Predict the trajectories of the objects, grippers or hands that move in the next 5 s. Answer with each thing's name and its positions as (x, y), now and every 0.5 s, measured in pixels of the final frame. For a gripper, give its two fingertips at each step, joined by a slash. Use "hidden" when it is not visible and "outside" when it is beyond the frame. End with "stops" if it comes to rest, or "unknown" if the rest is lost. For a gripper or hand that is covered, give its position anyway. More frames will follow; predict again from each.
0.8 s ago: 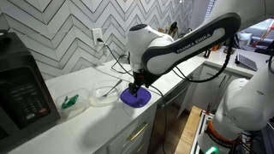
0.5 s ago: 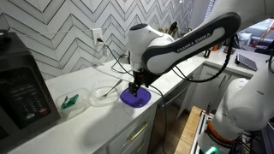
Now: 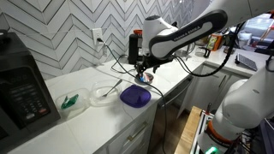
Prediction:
red sachet: (145, 74) (145, 74) (145, 74) (145, 74) (144, 73) (146, 63) (137, 56) (130, 55) (126, 57) (109, 66) (105, 71)
gripper: (153, 73)/(142, 77) (159, 64)/(148, 64) (151, 65)/(141, 65) (146, 69)/(138, 69) (143, 70)/(141, 70) (145, 60)/(142, 60) (139, 46)/(136, 46) (128, 49)/(125, 49) (126, 51)/(122, 50) (109, 59)/(105, 59) (102, 64)/(99, 64)

